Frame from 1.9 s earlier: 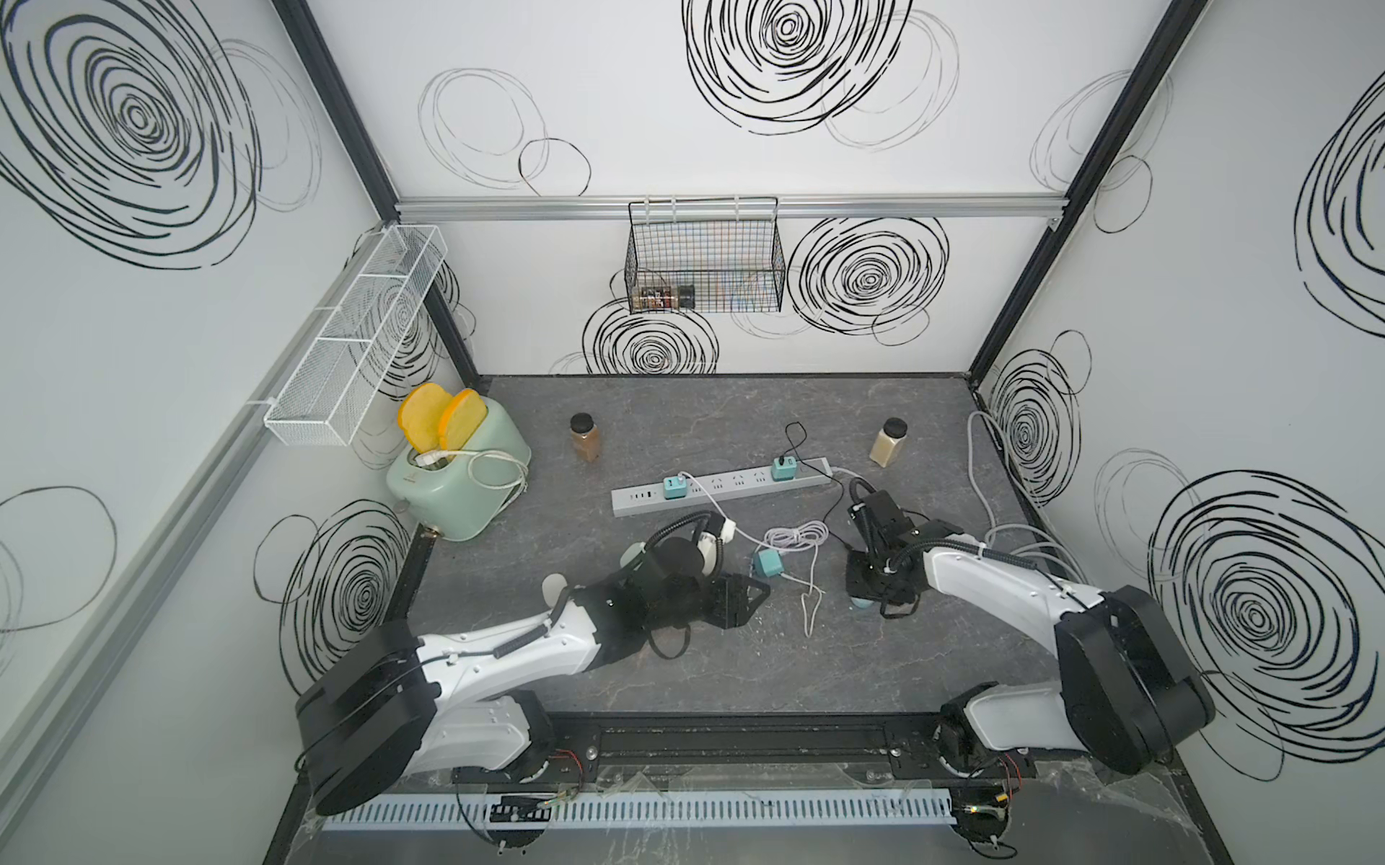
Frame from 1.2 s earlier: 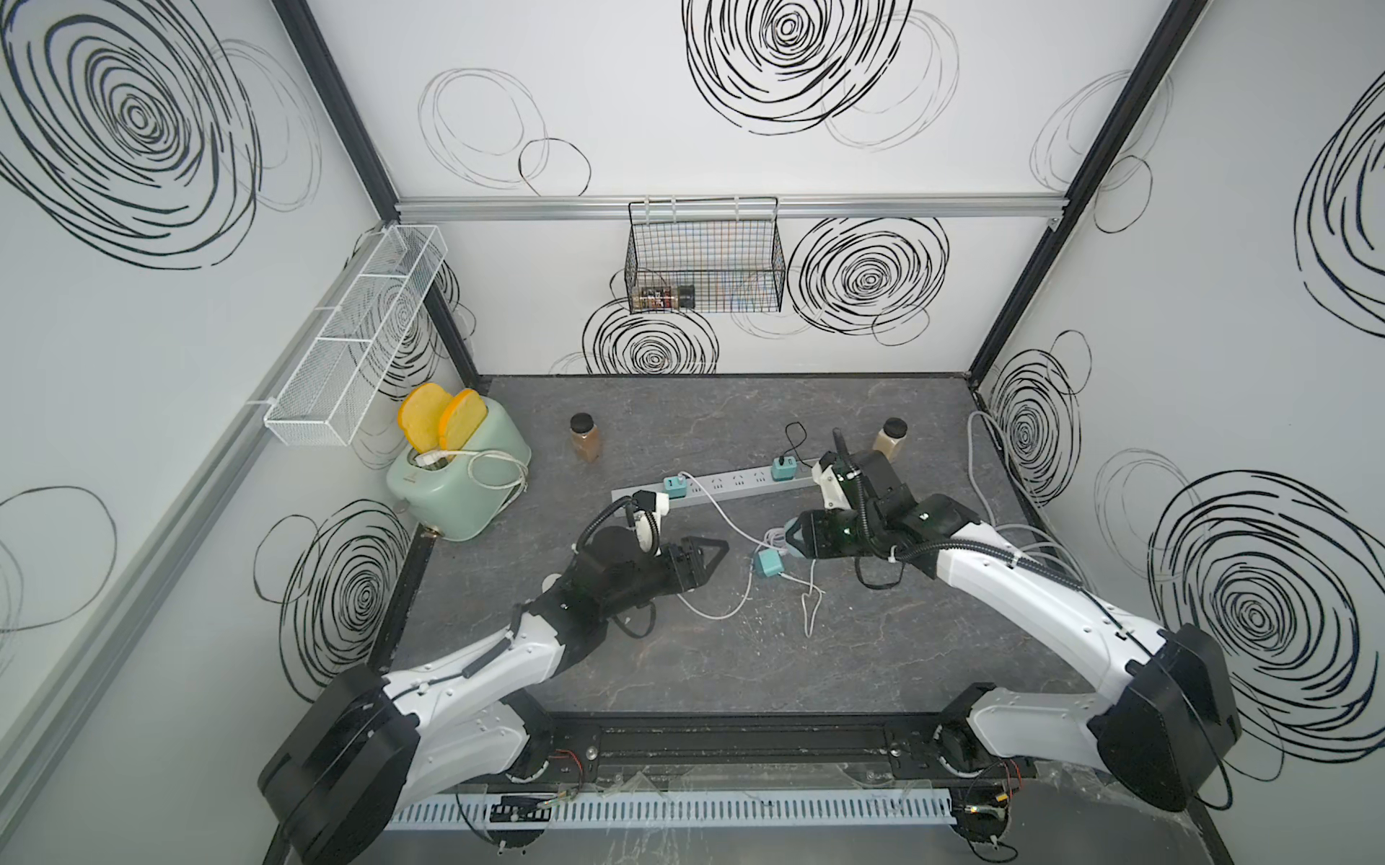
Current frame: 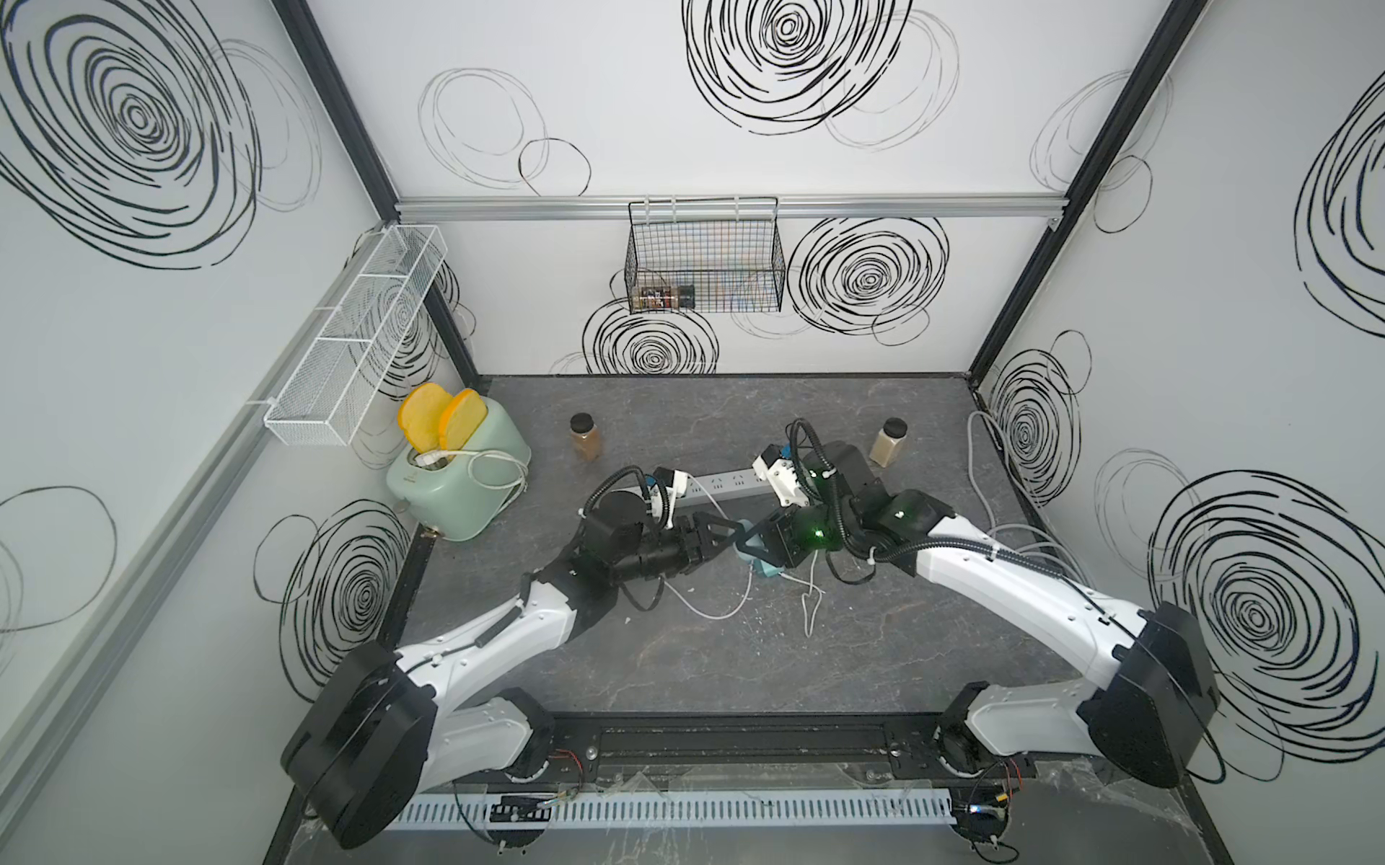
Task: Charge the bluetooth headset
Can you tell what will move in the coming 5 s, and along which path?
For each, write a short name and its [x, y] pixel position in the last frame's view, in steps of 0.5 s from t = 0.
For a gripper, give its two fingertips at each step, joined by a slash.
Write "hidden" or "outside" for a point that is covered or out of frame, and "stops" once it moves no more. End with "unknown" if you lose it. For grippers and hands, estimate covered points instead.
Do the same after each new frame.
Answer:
light blue earbud case: [751, 541] [744, 542] [729, 528] [720, 512] [727, 509] [739, 518] [742, 517] [741, 509] [737, 499] [731, 502] [728, 536]
left gripper: [742, 523]/[734, 538] [743, 525]/[735, 538] [727, 513]/[720, 527] [716, 499]/[709, 515] [722, 497]/[714, 513] [735, 506]/[727, 520] [741, 506]/[732, 519] [743, 498]/[734, 513] [745, 492]/[735, 511] [740, 496]/[731, 511] [738, 531]/[728, 548]
right gripper: [738, 538]/[755, 556] [736, 541]/[755, 559] [746, 524]/[764, 544] [758, 514]/[767, 531] [762, 512]/[763, 528] [754, 512]/[756, 531] [750, 514]/[751, 530] [750, 508]/[751, 522] [753, 500]/[755, 510] [780, 498]/[780, 507] [829, 524]/[831, 534]

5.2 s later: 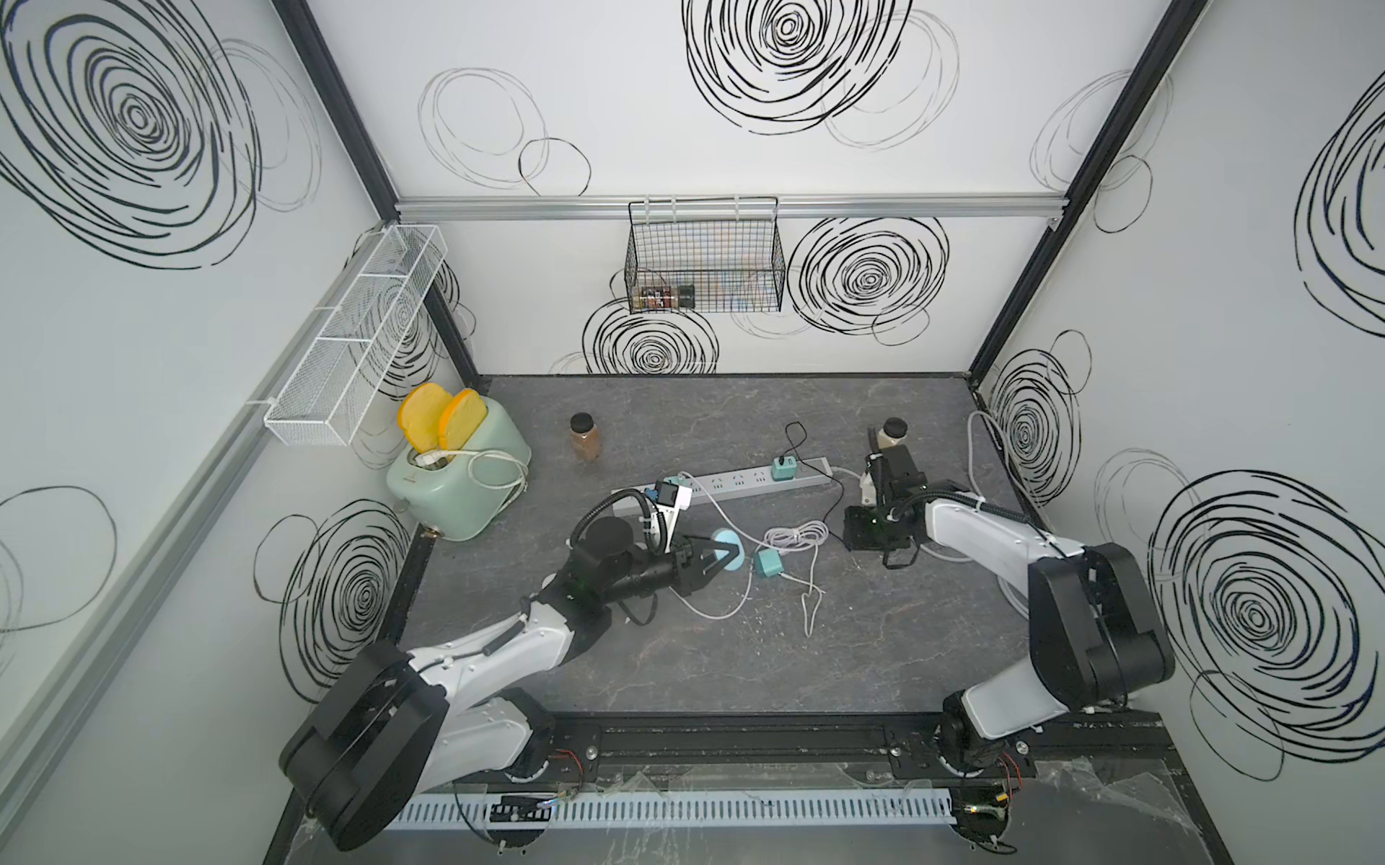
light blue earbud case: [727, 549] [729, 560] [729, 562] [729, 562] [729, 562] [733, 559] [740, 541] [748, 522] stops
left gripper: [738, 545]/[727, 562] [740, 556]/[731, 571] [742, 558]/[731, 573] [742, 558]/[731, 573] [742, 558]/[731, 573] [746, 555]/[734, 570] [753, 539]/[740, 552] [758, 522]/[745, 537] [754, 517]/[741, 531] stops
right gripper: [848, 534]/[851, 545] [838, 534]/[846, 545] [835, 536]/[844, 549] [834, 540]/[842, 553] [833, 542]/[840, 554] [818, 512]/[822, 522] [796, 481]/[798, 487] [806, 475]/[805, 482] [807, 483]/[804, 489] stops

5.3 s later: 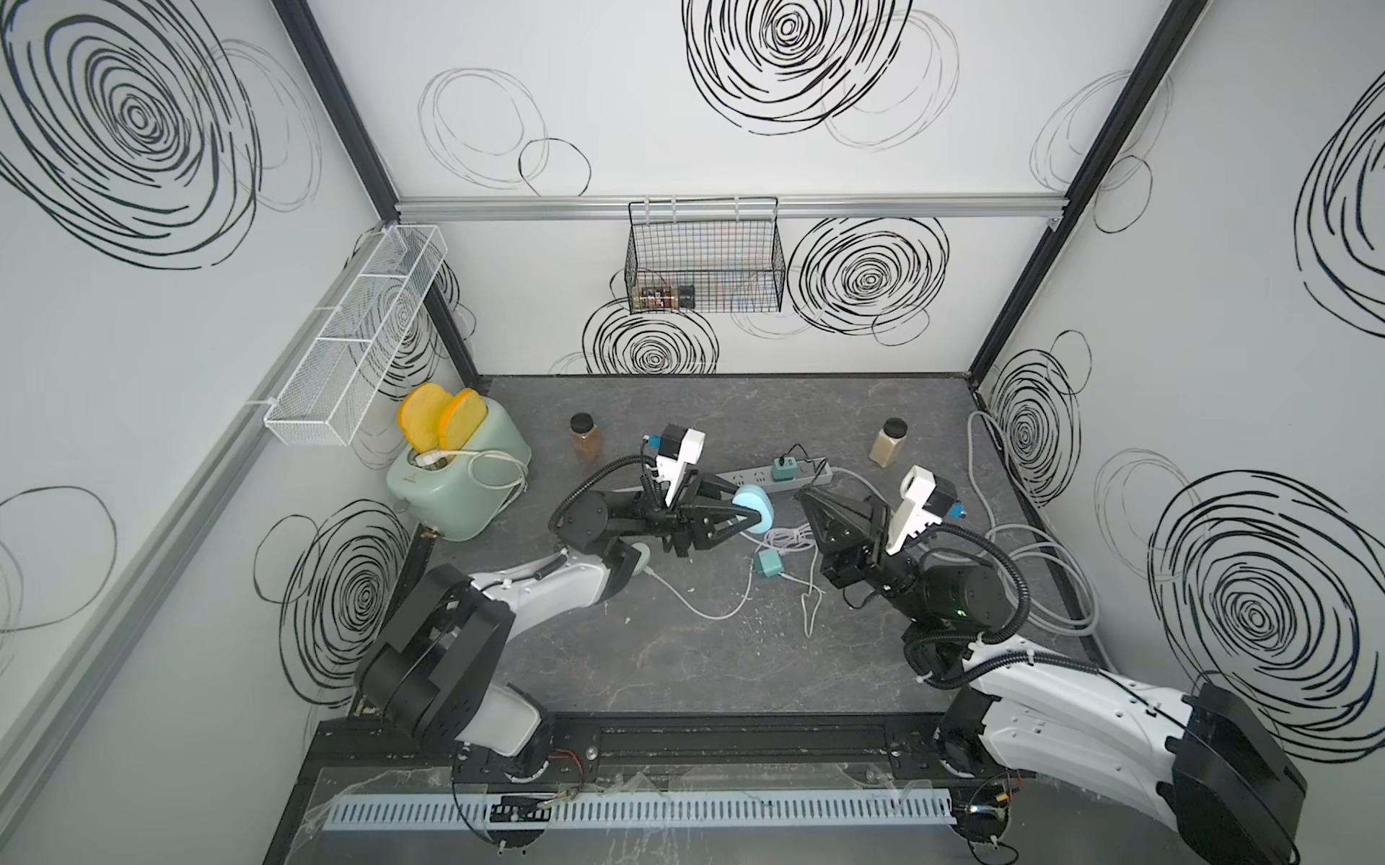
light blue earbud case: [753, 510] [747, 513] [751, 519] [754, 520] [754, 520] [752, 516] [748, 506] [738, 515] [724, 541] [710, 567] [716, 562]
left gripper: [762, 513]/[751, 523] [755, 517]/[744, 528] [760, 521]/[749, 532] [762, 523]/[751, 533] [763, 522]/[752, 533] [760, 519]/[750, 529] [760, 506]/[749, 517] [751, 514]/[741, 525] [736, 537]/[727, 549] [721, 560]/[714, 573] [734, 554]/[725, 569]
right gripper: [801, 491]/[796, 495] [799, 497]/[794, 502] [796, 504]/[792, 508] [796, 497]/[792, 501] [797, 494]/[793, 498] [796, 497]/[792, 501] [801, 488]/[796, 493] [811, 487]/[807, 492] [821, 496]/[818, 501] [831, 504]/[829, 510] [846, 506]/[844, 513]

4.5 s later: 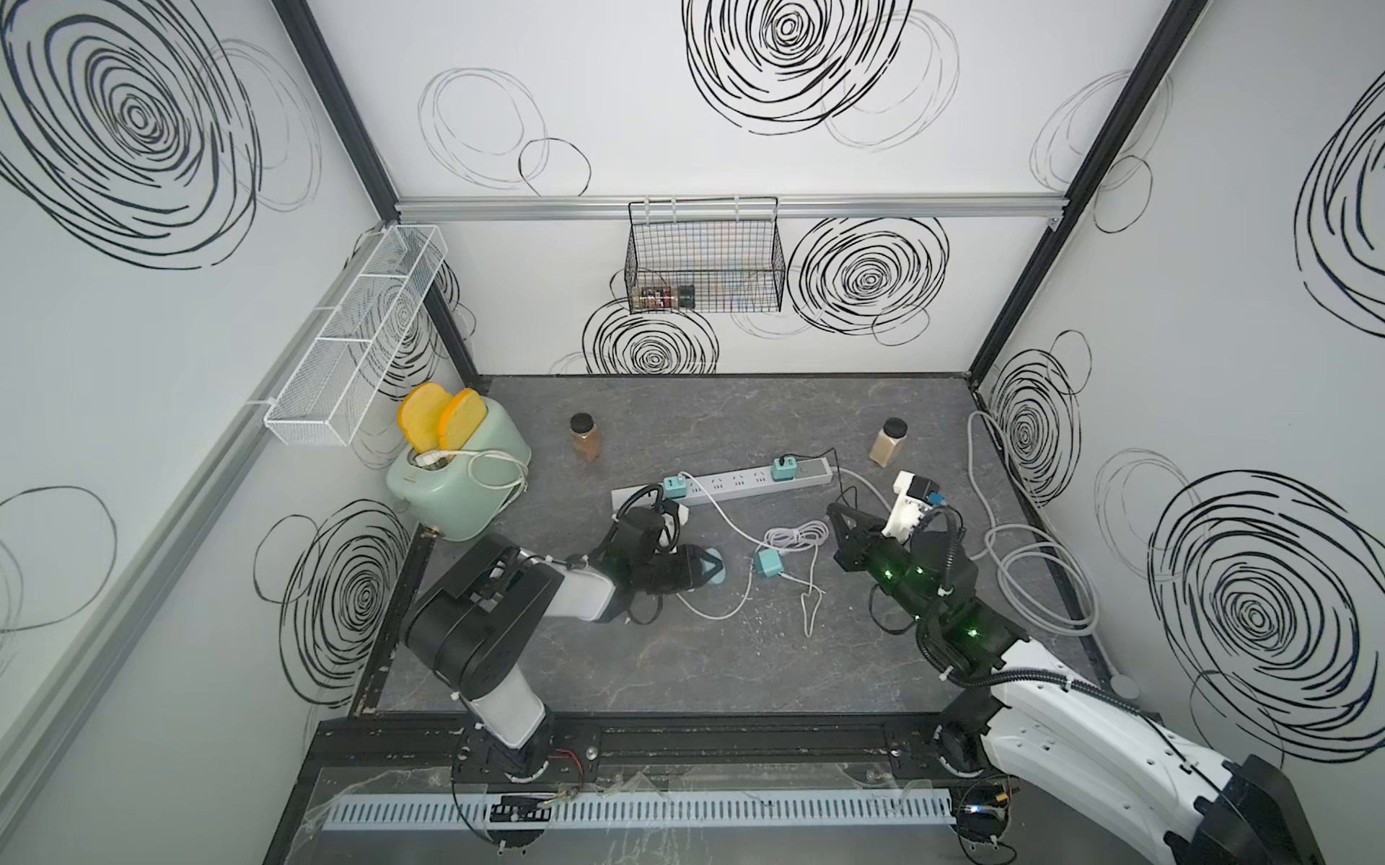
black charging cable: [829, 465] [831, 467] [831, 467] [831, 467] [831, 467] [833, 467] [833, 467] [832, 467] [826, 465] [812, 470] [799, 477]
left gripper: [721, 560]/[714, 573] [734, 554]/[725, 569] [723, 554]/[706, 582] [721, 551]/[706, 582] [721, 549]/[705, 582] [722, 549]/[704, 583] [723, 549]/[703, 584] [724, 547]/[709, 576] [715, 548]/[728, 577] [712, 537]/[739, 571] [710, 527]/[738, 564]
right gripper: [831, 504]/[829, 510] [846, 506]/[844, 513] [846, 508]/[844, 515] [849, 508]/[847, 515] [851, 508]/[849, 515] [854, 508]/[852, 515] [855, 508]/[853, 515] [851, 508]/[849, 515] [822, 505]/[820, 511] [783, 514]/[780, 521] [761, 515]/[759, 522]

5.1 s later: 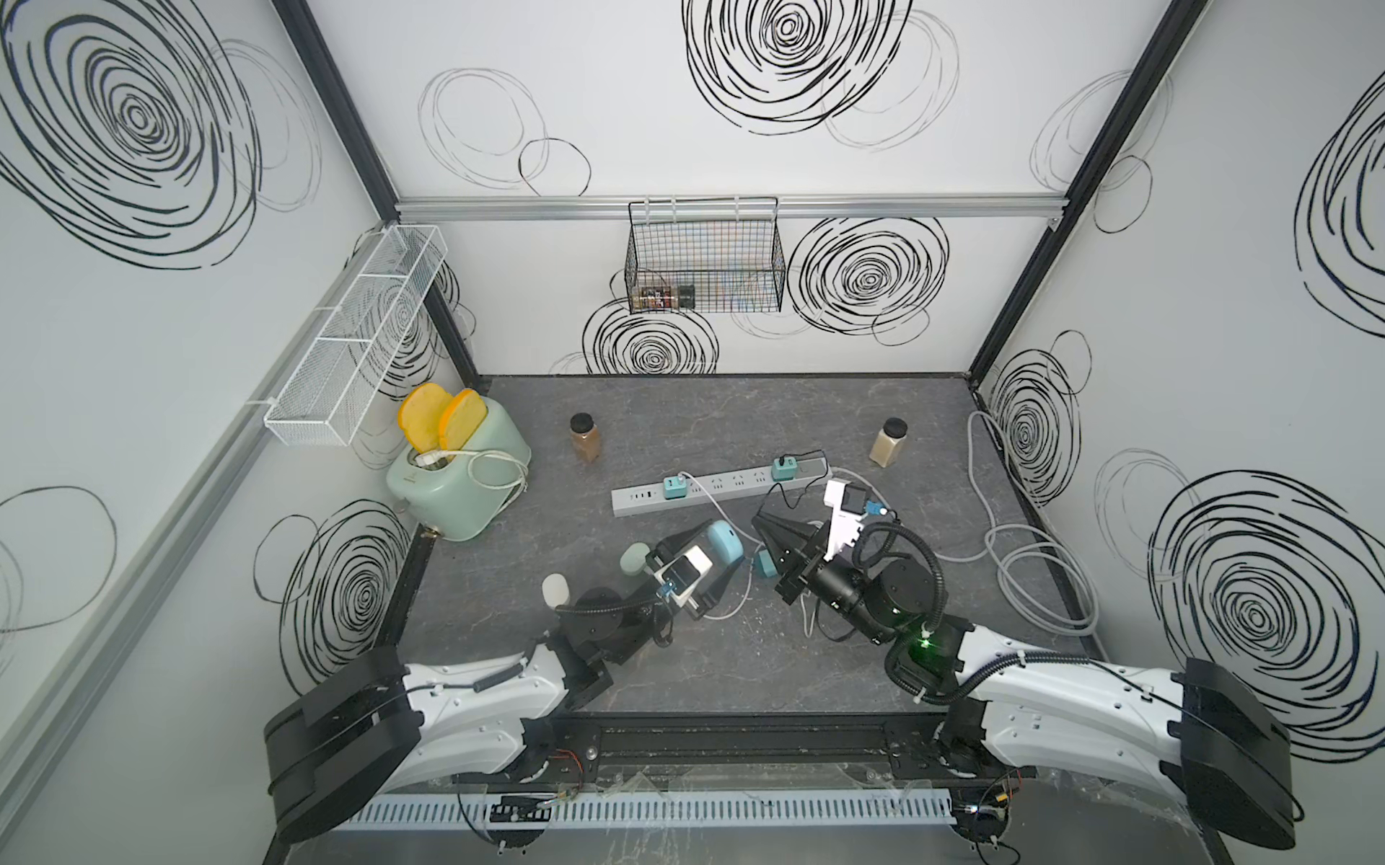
light blue earbud case: [725, 543] [725, 541] [723, 538] [725, 538] [723, 538] [723, 542] [703, 545] [688, 549] [679, 554] stops
black charging cable: [796, 478] [786, 480] [781, 480] [781, 480] [779, 480] [779, 482] [807, 474] [824, 489] [818, 513] stops
left gripper: [710, 525]/[738, 562] [710, 523]/[738, 560] [710, 521]/[736, 558] [710, 521]/[738, 558] [710, 521]/[736, 558] [710, 525]/[736, 561] [688, 530]/[719, 562] [671, 534]/[703, 567] [662, 538]/[697, 571] stops
right gripper: [757, 515]/[755, 521] [744, 513]/[742, 519] [738, 513]/[736, 519] [738, 513]/[736, 519] [736, 514]/[734, 521] [734, 518]/[732, 525] [770, 500]/[768, 506] [764, 571]/[762, 577] [736, 610]/[736, 616] [742, 605]/[744, 612] [744, 590]/[751, 601]

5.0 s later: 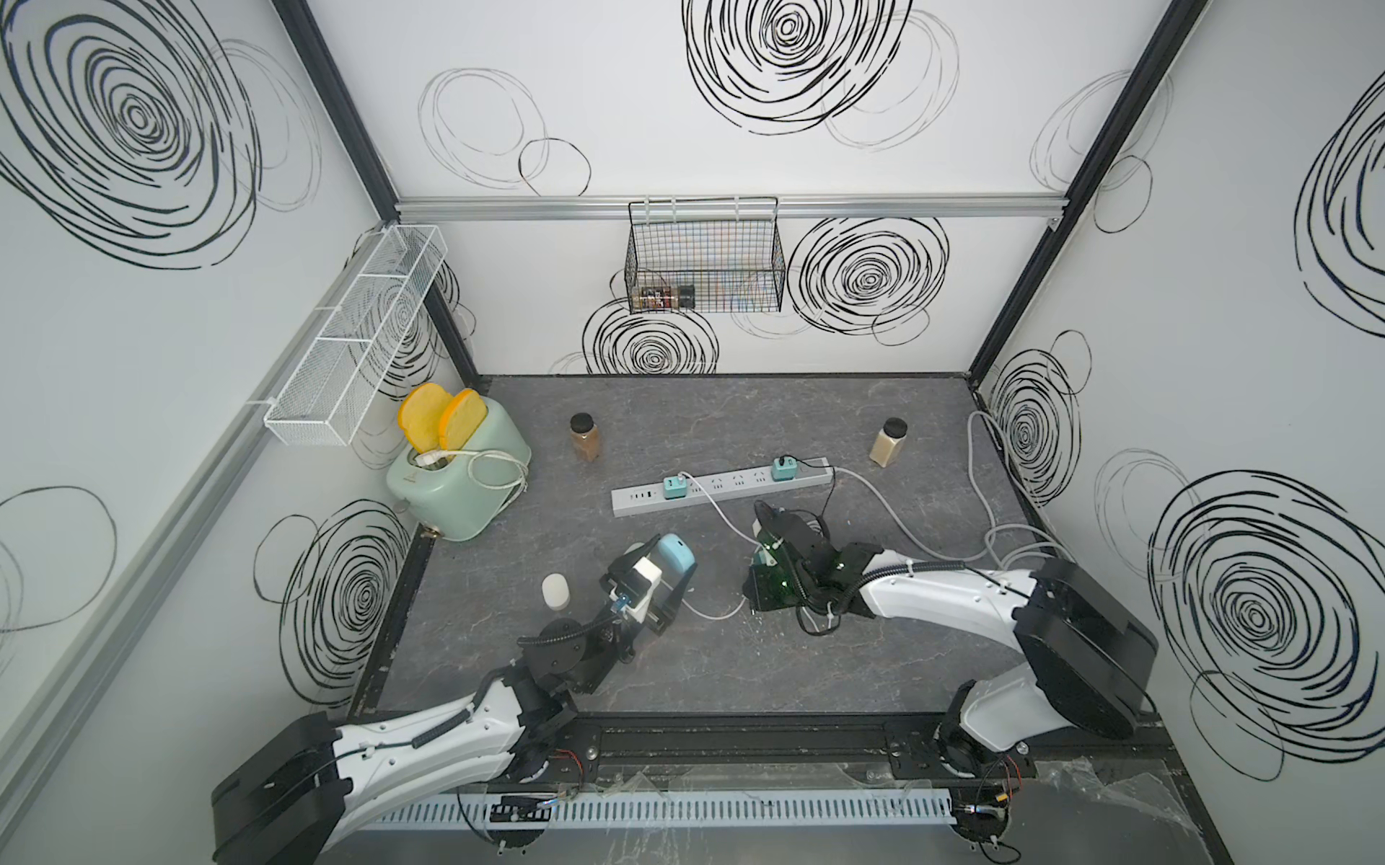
light blue earbud case: [675, 554] [673, 556] [673, 558] [684, 564] [698, 566] [706, 554] [716, 541] stops
black charging cable: [822, 504] [822, 504] [822, 504] [813, 487] [797, 472] [782, 473] [776, 477] stops
left gripper: [658, 538]/[692, 571] [656, 541]/[690, 573] [656, 543]/[690, 575] [668, 548]/[701, 582] [683, 549]/[713, 584] [691, 537]/[721, 573] [699, 525]/[731, 562] stops
right gripper: [744, 590]/[751, 601] [749, 601]/[755, 610] [744, 601]/[751, 610] [746, 550]/[747, 557] [743, 496]/[740, 503] [739, 499]/[735, 505] [733, 505]/[730, 511] stops

